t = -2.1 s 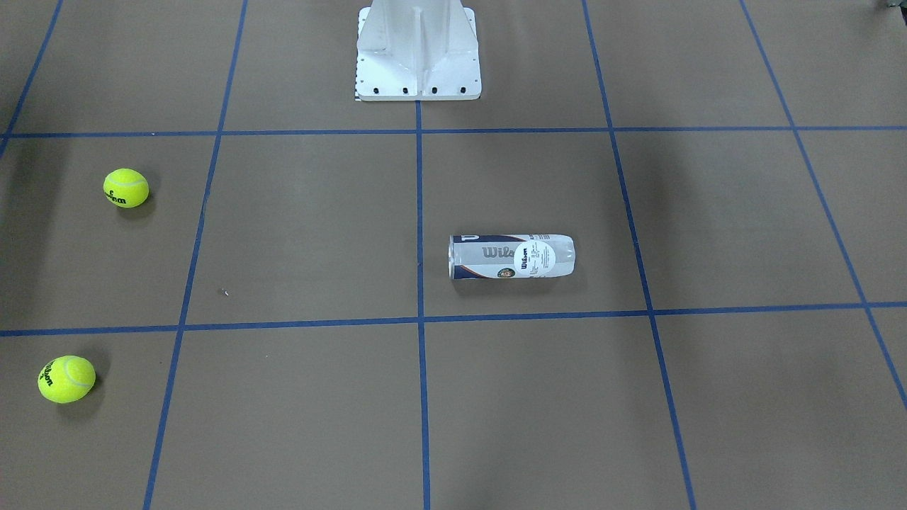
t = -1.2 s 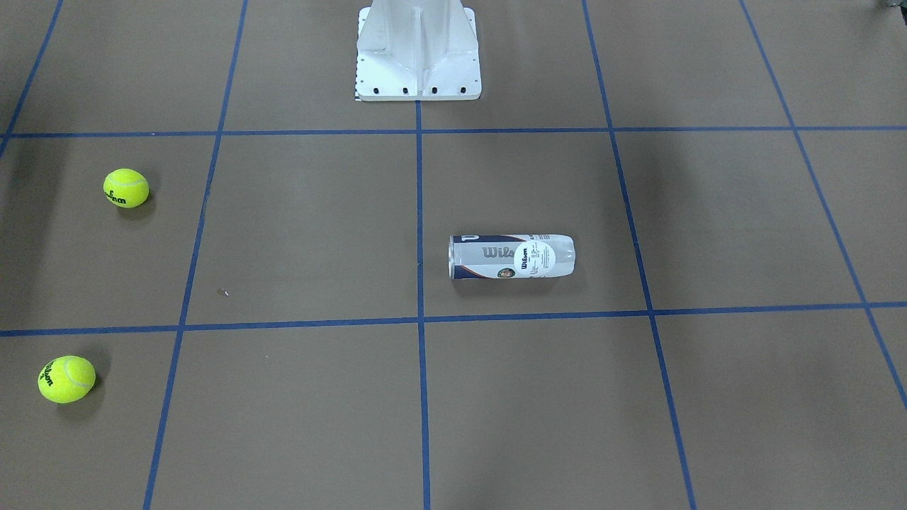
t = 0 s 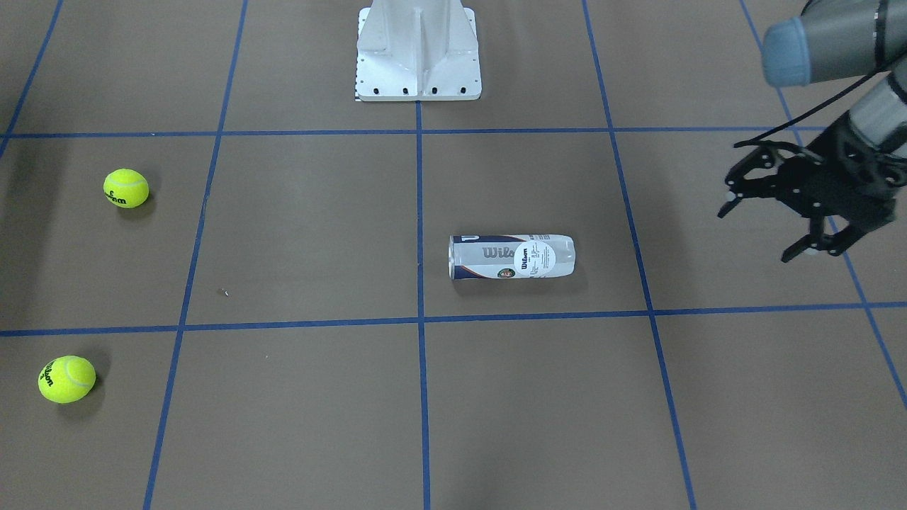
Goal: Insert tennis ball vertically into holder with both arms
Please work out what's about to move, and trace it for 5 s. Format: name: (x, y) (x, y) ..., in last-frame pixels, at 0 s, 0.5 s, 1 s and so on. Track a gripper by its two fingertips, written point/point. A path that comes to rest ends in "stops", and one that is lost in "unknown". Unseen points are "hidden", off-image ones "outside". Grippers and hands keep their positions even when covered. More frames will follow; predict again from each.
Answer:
robot's left gripper: (782, 255)/(723, 215) (601, 265)/(563, 214) (506, 277)/(483, 225) (468, 273)/(457, 224) (454, 278)/(450, 230) (452, 277)/(449, 230) (446, 270)/(445, 225) (449, 271)/(447, 226) stops

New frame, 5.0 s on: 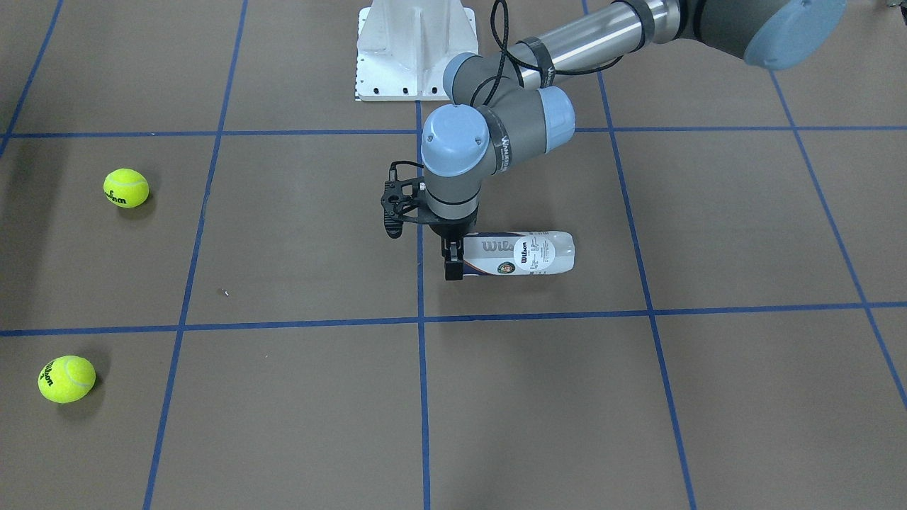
Wilson tennis ball can: (512, 254) (511, 255) (511, 255) (510, 256) (472, 241) (433, 225) (411, 222) (425, 226) (441, 230) (454, 234) (455, 233)
robot's left gripper: (452, 273)/(451, 229) (452, 277)/(450, 233) (450, 277)/(449, 235) (449, 275)/(448, 238) (427, 259)/(426, 220) (381, 233)/(370, 192) (380, 230)/(357, 188) (410, 217)/(382, 173) (450, 225)/(420, 180) (470, 237)/(439, 194) (476, 239)/(447, 197)

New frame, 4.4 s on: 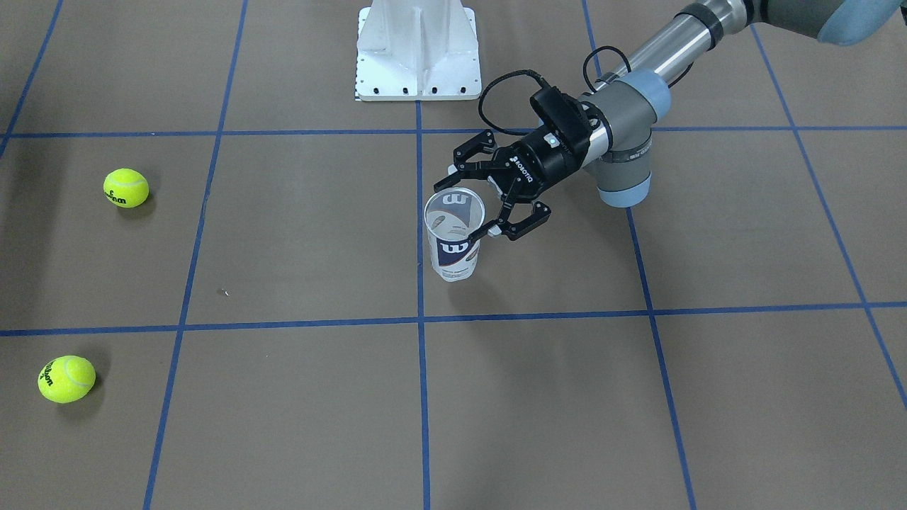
robot's left gripper: (467, 235)/(437, 192) (477, 240)/(448, 199) (470, 231)/(442, 190) (469, 234)/(440, 194) (468, 234)/(439, 193) (470, 234)/(439, 191) (472, 234)/(438, 186) (462, 225)/(428, 174) (480, 207)/(443, 153) (585, 214)/(545, 165) (598, 232)/(560, 187)

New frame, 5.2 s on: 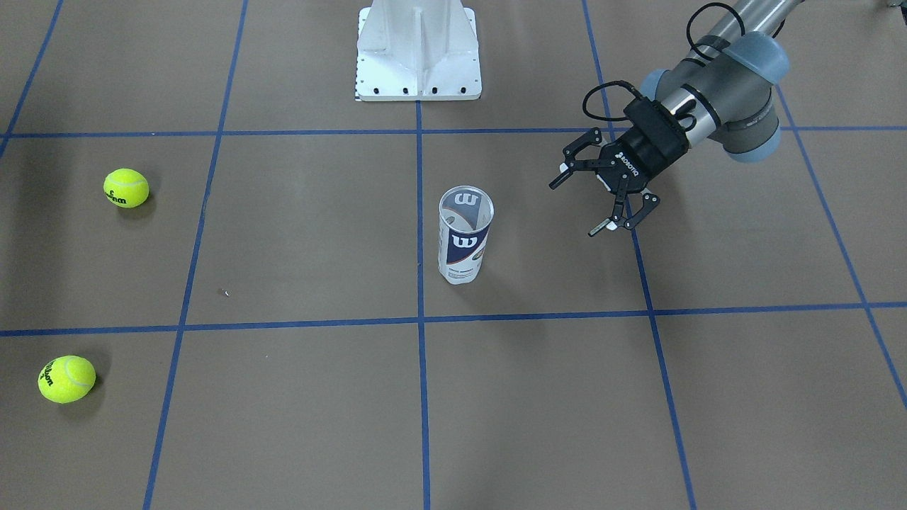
yellow tennis ball: (126, 188) (126, 188) (126, 188) (126, 188) (126, 188) (126, 188) (127, 188) (129, 189) (119, 196) (109, 203) (107, 206)
robot's left gripper: (587, 233)/(551, 190) (564, 230)/(532, 186) (557, 232)/(526, 189) (555, 234)/(524, 191) (555, 235)/(524, 192) (556, 237)/(525, 194) (558, 237)/(527, 194) (558, 237)/(528, 194) (549, 237)/(520, 195) (514, 239)/(490, 197) (494, 256)/(470, 215)
robot's right gripper: outside outside (81, 202)/(29, 207) (124, 187)/(74, 196) (142, 184)/(93, 193) (146, 186)/(97, 195) (150, 188)/(105, 197) (153, 189)/(118, 197) (128, 192)/(93, 201) (125, 203)/(88, 216) (135, 207)/(98, 223)

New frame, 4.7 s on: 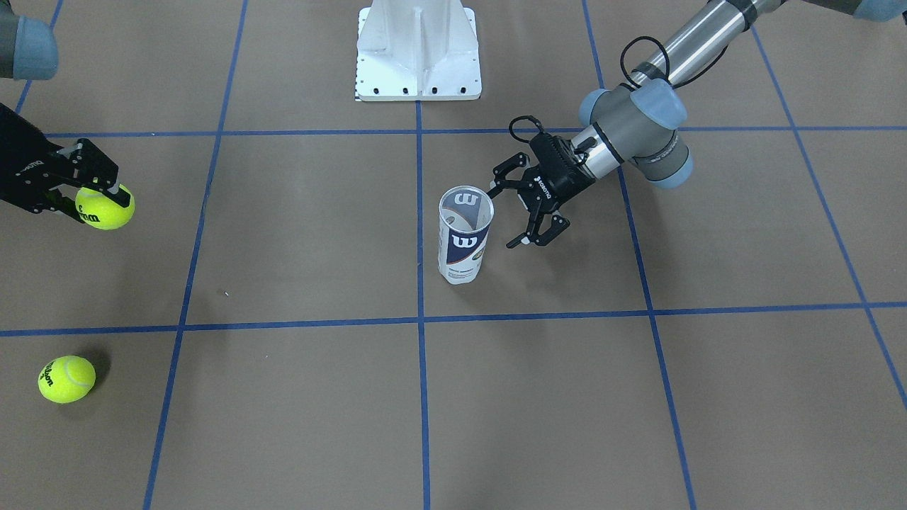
yellow tennis ball: (105, 205) (108, 206) (111, 207) (115, 208) (115, 208) (116, 208) (116, 208) (116, 209) (115, 209) (120, 209) (131, 208)
robot's left gripper: (506, 246)/(482, 204) (491, 257)/(467, 217) (489, 257)/(466, 217) (487, 261)/(463, 221) (478, 260)/(453, 221) (476, 260)/(450, 221) (477, 261)/(451, 222) (479, 263)/(452, 225) (479, 268)/(452, 229) (473, 271)/(446, 233) (469, 273)/(442, 234)
robot's right gripper: (129, 205)/(92, 219) (137, 208)/(99, 223) (139, 208)/(101, 224) (140, 208)/(102, 224) stops

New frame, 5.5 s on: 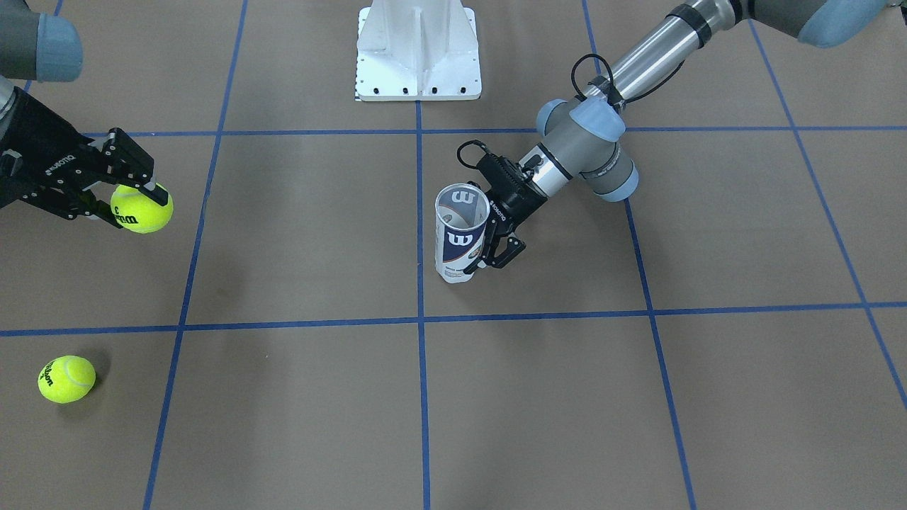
yellow tennis ball: (142, 207) (211, 187) (308, 159) (381, 154) (417, 174) (452, 195) (461, 201) (462, 203) (462, 205) hidden hidden
robot's right gripper: (167, 204)/(129, 224) (227, 192)/(185, 214) (333, 151)/(290, 175) (450, 147)/(406, 169) (485, 175)/(439, 194) (485, 197)/(440, 214) (497, 202)/(452, 218) (494, 203)/(449, 219) (491, 206)/(446, 221) (497, 200)/(437, 220) (499, 197)/(436, 218)

